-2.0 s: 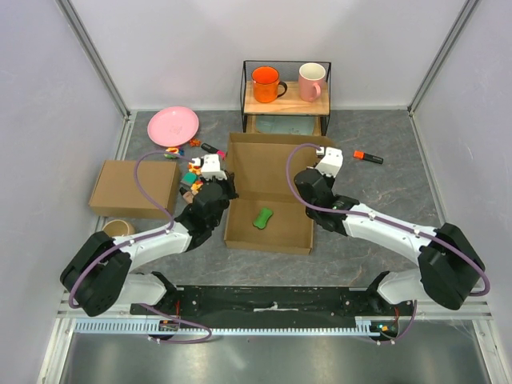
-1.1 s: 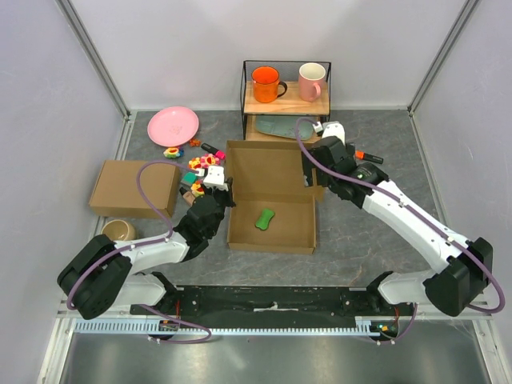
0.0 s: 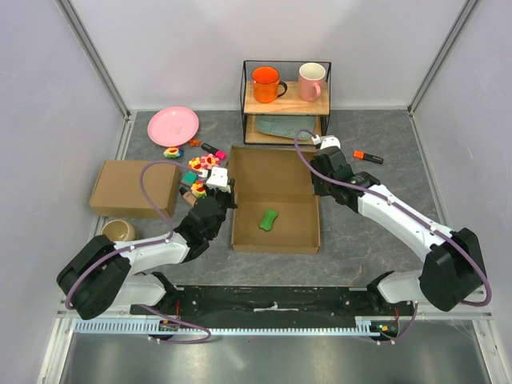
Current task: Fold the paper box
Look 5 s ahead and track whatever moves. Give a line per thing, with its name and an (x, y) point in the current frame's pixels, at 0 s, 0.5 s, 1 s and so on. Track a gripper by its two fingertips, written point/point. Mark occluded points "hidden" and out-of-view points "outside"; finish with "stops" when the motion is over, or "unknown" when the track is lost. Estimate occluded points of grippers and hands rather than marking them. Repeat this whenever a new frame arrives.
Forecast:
robot's left gripper: (233, 178)/(233, 178) (233, 179)/(233, 179) (234, 178)/(234, 178) (235, 178)/(235, 178) (236, 177)/(236, 177) (233, 180)/(235, 181) (222, 178)/(234, 181) (228, 173)/(240, 177) (239, 168)/(244, 171) (242, 171)/(242, 171) (241, 180)/(241, 180)
robot's right gripper: (315, 185)/(325, 184) (320, 177)/(344, 178) (322, 194)/(342, 194) (320, 187)/(332, 186) (324, 188)/(326, 188) (326, 190)/(326, 190) (327, 191)/(327, 191) (327, 191)/(327, 191) (327, 191)/(327, 191) (327, 192)/(327, 192) (323, 195)/(323, 195)

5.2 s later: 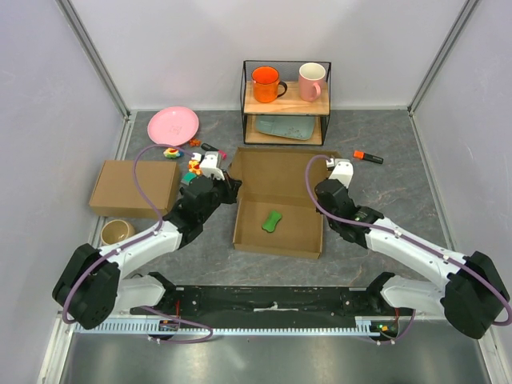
brown cardboard box with hinged lid: (280, 202) (288, 206) (289, 209) (293, 212) stops
green bone-shaped toy: (272, 222) (278, 224) (280, 225) (284, 227) (286, 228) (286, 228) (286, 228) (289, 225) (287, 225) stops
robot's left gripper: (241, 181)/(241, 181) (247, 186)/(247, 186) (249, 189)/(249, 189) (253, 191)/(253, 191) (255, 194)/(255, 194) (252, 196)/(252, 196) (252, 196)/(252, 196) (253, 196)/(253, 196) (248, 201)/(251, 201) (238, 192)/(249, 195) (246, 186)/(250, 188)
robot's right gripper: (323, 196)/(323, 196) (328, 199)/(328, 199) (328, 201)/(328, 201) (331, 205)/(331, 205) (329, 212)/(341, 213) (333, 194)/(354, 197) (334, 189)/(356, 190) (344, 183)/(349, 184) (342, 183)/(342, 183) stops

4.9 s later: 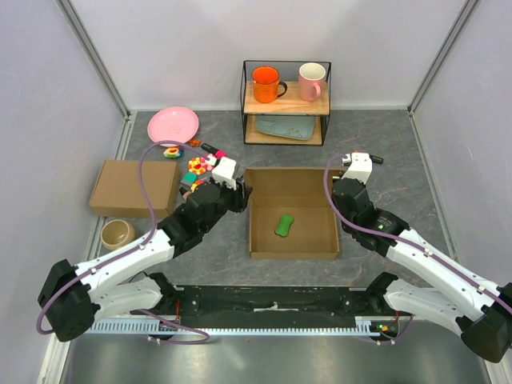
brown cardboard box with hinged lid: (294, 213) (293, 213) (292, 214) (291, 214) (291, 213) (290, 214) (285, 218) (277, 218) stops
green bone-shaped toy: (284, 225) (284, 226) (283, 226) (282, 226) (282, 224) (282, 224) (277, 225) (268, 223) (267, 221) stops
robot's left gripper: (240, 183)/(251, 187) (248, 187)/(248, 187) (248, 187)/(251, 188) (244, 179)/(249, 181) (250, 178)/(250, 178) (253, 180)/(253, 180) (244, 189)/(244, 189) (233, 193)/(233, 193) (230, 204)/(230, 204) (231, 224)/(231, 224) (227, 226)/(228, 226)
robot's right gripper: (339, 185)/(339, 185) (339, 186)/(339, 186) (337, 187)/(337, 187) (337, 188)/(337, 188) (337, 188)/(337, 188) (338, 191)/(338, 191) (329, 195)/(329, 195) (319, 197)/(319, 197) (315, 214)/(315, 214) (311, 233)/(314, 233) (321, 223)/(334, 223)

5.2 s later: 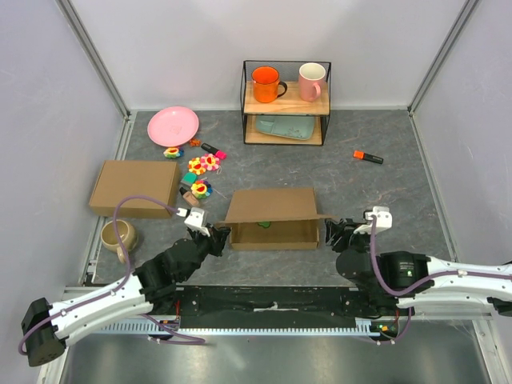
robot's left gripper: (228, 227)/(229, 228) (227, 231)/(229, 232) (207, 222)/(209, 221) (198, 210)/(207, 208) (219, 204)/(234, 204) (232, 210)/(241, 210) (220, 209)/(232, 208) (220, 210)/(233, 207) (226, 214)/(236, 212) (232, 218)/(236, 217) (228, 222)/(234, 221)
robot's right gripper: (326, 219)/(340, 219) (328, 200)/(345, 201) (281, 218)/(297, 214) (287, 234)/(303, 230) (308, 200)/(330, 202) (300, 215)/(320, 215) (296, 203)/(317, 202) (311, 202)/(335, 206) (297, 210)/(316, 213) (297, 219)/(311, 221) (305, 218)/(321, 220)

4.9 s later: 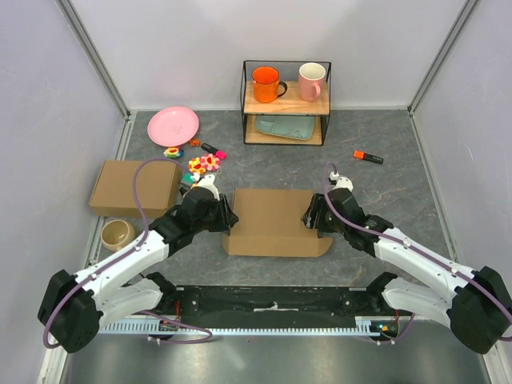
brown cardboard box with hinged lid: (274, 223) (270, 225) (270, 228) (270, 226) (270, 224) (273, 211) stops
robot's left gripper: (231, 219)/(237, 218) (214, 200)/(221, 199) (238, 226)/(239, 226) (219, 211)/(229, 208) (227, 229)/(231, 228) (231, 213)/(235, 211) (222, 204)/(232, 200) (220, 207)/(220, 207) (229, 210)/(229, 210) stops
robot's right gripper: (303, 218)/(319, 220) (308, 204)/(321, 205) (293, 224)/(293, 224) (299, 208)/(315, 208) (302, 224)/(312, 225) (306, 207)/(312, 208) (314, 202)/(327, 204) (324, 211)/(324, 211) (319, 216)/(319, 216) stops

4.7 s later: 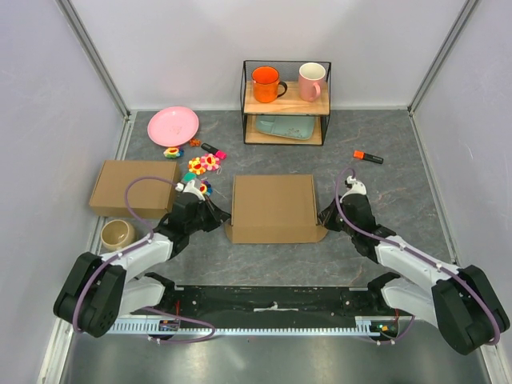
brown cardboard box with hinged lid: (274, 210) (274, 207) (274, 203) (274, 196) (275, 189) (276, 193) (274, 206) (273, 204) (274, 202) (273, 204) (272, 207)
robot's left gripper: (230, 215)/(230, 215) (229, 210)/(229, 210) (229, 186)/(229, 186) (228, 189)/(228, 189) (229, 186)/(229, 186) (229, 191)/(229, 191) (227, 197)/(227, 197) (227, 188)/(227, 188) (226, 186)/(227, 185) (222, 198)/(224, 197) (202, 198)/(206, 196)
robot's right gripper: (317, 215)/(317, 215) (318, 212)/(318, 212) (321, 203)/(321, 203) (321, 190)/(321, 190) (323, 175)/(323, 175) (325, 180)/(325, 180) (321, 194)/(321, 194) (318, 194)/(321, 195) (321, 194)/(326, 196) (321, 193)/(327, 195) (336, 188)/(344, 191)

